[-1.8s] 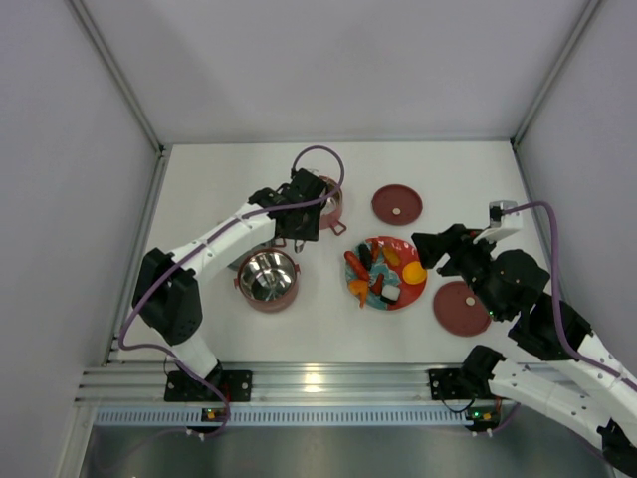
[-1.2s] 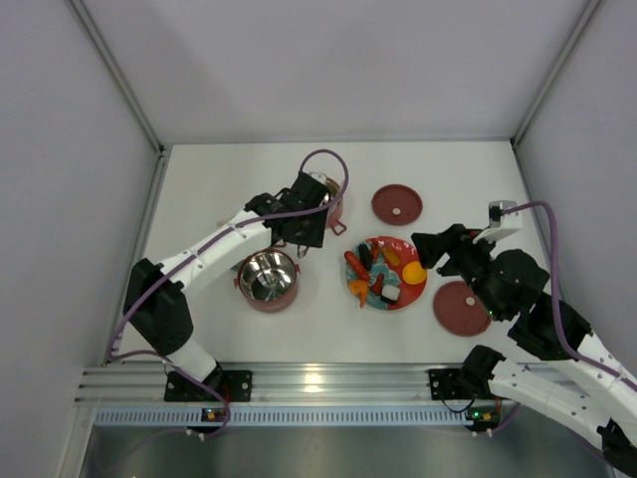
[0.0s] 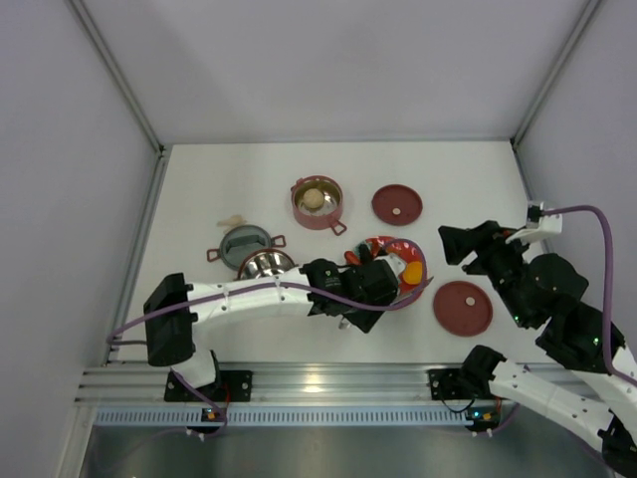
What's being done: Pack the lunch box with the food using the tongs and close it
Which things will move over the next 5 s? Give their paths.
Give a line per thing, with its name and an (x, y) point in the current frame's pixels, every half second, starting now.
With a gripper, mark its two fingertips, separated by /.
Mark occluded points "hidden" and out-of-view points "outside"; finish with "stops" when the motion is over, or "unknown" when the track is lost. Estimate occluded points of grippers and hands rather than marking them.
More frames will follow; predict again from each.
metal tongs: (381, 294) (383, 297) (385, 297) (385, 294) (376, 269) (330, 220) (316, 219) (316, 220) (327, 237) (352, 271) (354, 306)
round orange food piece: (414, 273) (415, 273) (414, 271) (413, 265) (405, 233) (348, 181) (332, 187) (330, 193) (329, 198) (328, 203) (327, 203)
robot's left gripper: (354, 308)/(371, 321) (361, 314)/(374, 325) (365, 317)/(372, 323) (367, 313)/(373, 318) (364, 294)/(370, 299) (319, 241)/(326, 244) (308, 241)/(315, 243) (304, 240)/(316, 243) (306, 239)/(318, 242) (331, 282)/(345, 291) (329, 320)/(343, 332)

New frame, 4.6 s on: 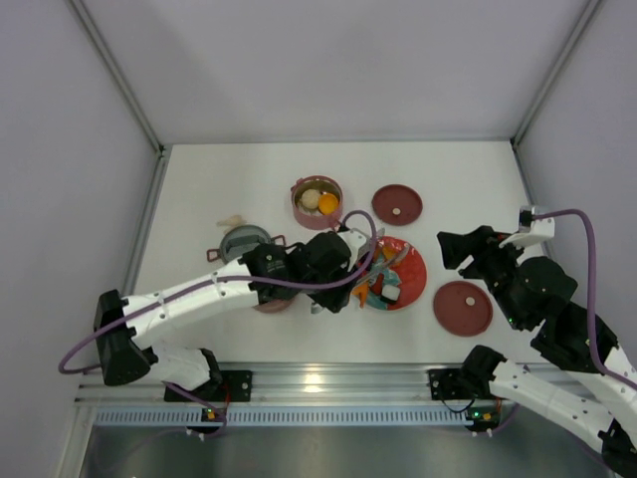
metal tongs: (355, 276) (354, 310) (358, 316) (359, 316) (359, 317) (357, 317) (355, 314) (352, 298) (335, 260) (304, 218) (307, 223)
white and black sushi piece: (390, 294) (390, 294) (388, 293) (389, 293) (389, 293) (387, 292) (386, 289) (382, 269) (361, 227) (317, 182) hidden
robot's left gripper: (332, 291)/(346, 301) (331, 322)/(344, 334) (335, 329)/(348, 341) (336, 330)/(350, 342) (338, 331)/(349, 340) (336, 333)/(346, 341) (334, 329)/(343, 337) (333, 319)/(343, 327) (317, 276)/(328, 281) (294, 236)/(305, 238) (302, 240)/(313, 241)
robot's right gripper: (440, 232)/(462, 234) (440, 232)/(462, 234) (439, 234)/(461, 236) (440, 235)/(462, 238) (440, 235)/(462, 238) (440, 235)/(462, 238) (440, 235)/(462, 238) (436, 235)/(458, 237) (436, 235)/(458, 237) (422, 240)/(444, 240) (416, 250)/(437, 247)

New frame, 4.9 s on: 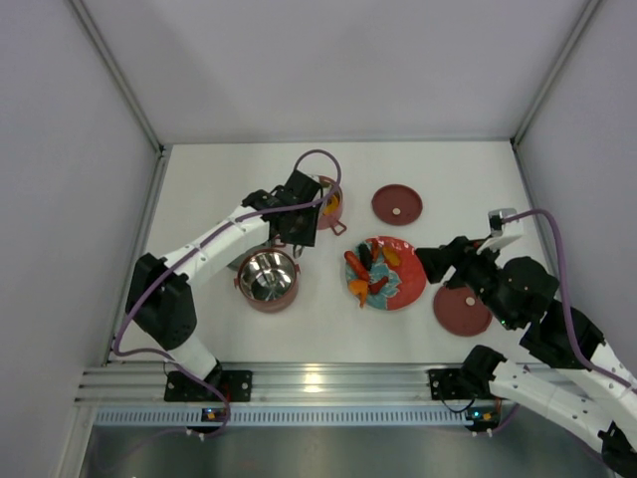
metal tongs: (308, 222) (306, 226) (306, 229) (316, 237) (334, 259) (331, 285) (335, 293) (340, 293) (342, 294) stops
robot's left gripper: (300, 242)/(311, 243) (301, 246)/(312, 247) (294, 250)/(311, 250) (305, 251)/(321, 254) (324, 283)/(340, 289) (312, 310)/(328, 316) (313, 313)/(329, 320) (319, 311)/(335, 318) (322, 314)/(338, 322) (323, 317)/(339, 324) (328, 315)/(338, 320)
robot's right gripper: (417, 248)/(438, 246) (413, 255)/(434, 249) (409, 257)/(431, 250) (407, 258)/(429, 250) (409, 258)/(431, 251) (408, 258)/(430, 251) (407, 258)/(429, 251) (407, 258)/(429, 251) (407, 258)/(429, 251) (407, 258)/(430, 251) (406, 262)/(428, 256)

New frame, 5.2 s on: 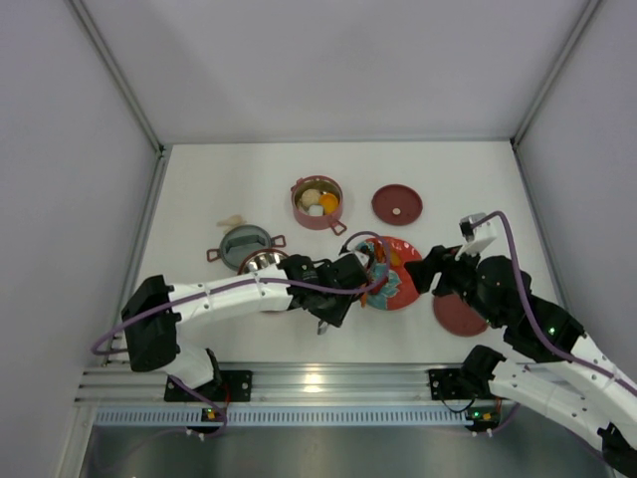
metal tongs: (347, 294) (341, 289) (336, 290) (336, 293) (338, 296) (341, 297) (345, 295) (346, 292) (345, 287) (340, 281) (313, 278)
red sausage: (365, 266) (361, 268) (360, 268) (361, 267) (361, 266) (364, 263) (367, 260) (368, 259) (369, 254) (365, 246) (341, 238)
robot's left gripper: (329, 315)/(339, 321) (323, 311)/(337, 319) (315, 310)/(330, 318) (315, 318)/(330, 326) (318, 320)/(332, 327) (323, 320)/(333, 326) (326, 317)/(337, 324) (328, 315)/(337, 320) (331, 304)/(340, 309) (326, 301)/(335, 306) (298, 298)/(308, 302)

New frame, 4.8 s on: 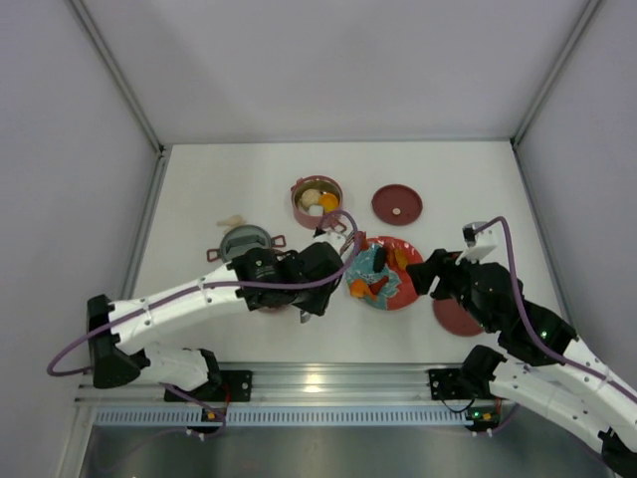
metal tongs: (331, 278) (276, 280) (256, 287) (254, 296) (251, 301) (250, 301) (250, 294) (288, 297) (320, 305) (332, 310) (333, 314)
red sausage: (357, 239) (308, 235) (287, 241) (281, 252) (276, 259) (279, 275) (271, 292) hidden hidden hidden hidden
robot's left gripper: (316, 299)/(326, 304) (264, 307)/(274, 310) (246, 316)/(256, 318) (244, 325)/(254, 327) (242, 329)/(252, 331) (240, 328)/(253, 329) (243, 323)/(256, 325) (273, 321)/(285, 325) (304, 328)/(316, 335) (312, 330)/(326, 338) (309, 336)/(322, 344)
robot's right gripper: (408, 265)/(429, 263) (404, 265)/(426, 263) (401, 267)/(422, 265) (398, 268)/(419, 266) (395, 269)/(416, 267) (394, 270)/(415, 268) (394, 270)/(415, 268) (399, 269)/(419, 266) (403, 267)/(424, 266) stops

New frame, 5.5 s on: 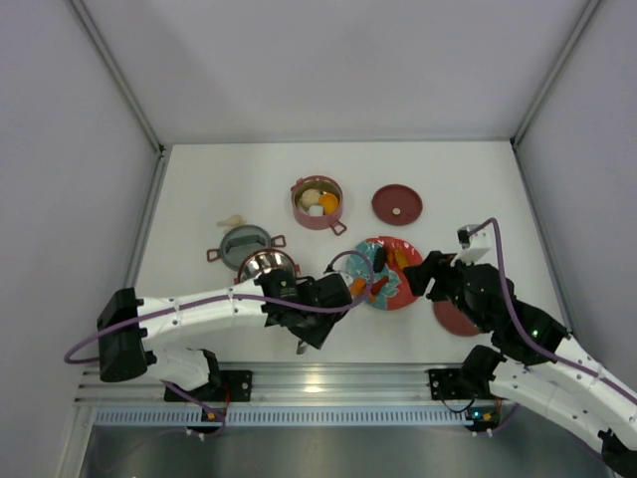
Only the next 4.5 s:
metal tongs: (333, 316) (332, 314) (330, 309) (321, 304) (287, 296) (255, 295) (253, 300) (254, 302) (261, 296) (269, 290)
orange fried shrimp: (361, 289) (363, 287) (364, 283) (357, 275) (325, 257) (292, 249) (286, 255) (282, 260) hidden hidden
robot's left gripper: (311, 336)/(321, 343) (311, 336)/(320, 341) (313, 328)/(320, 333) (308, 325)/(316, 330) (272, 322)/(281, 326) (246, 323)/(255, 325) (246, 327)/(255, 328) (246, 329)/(255, 330) (244, 328)/(258, 330) (262, 311)/(277, 315)

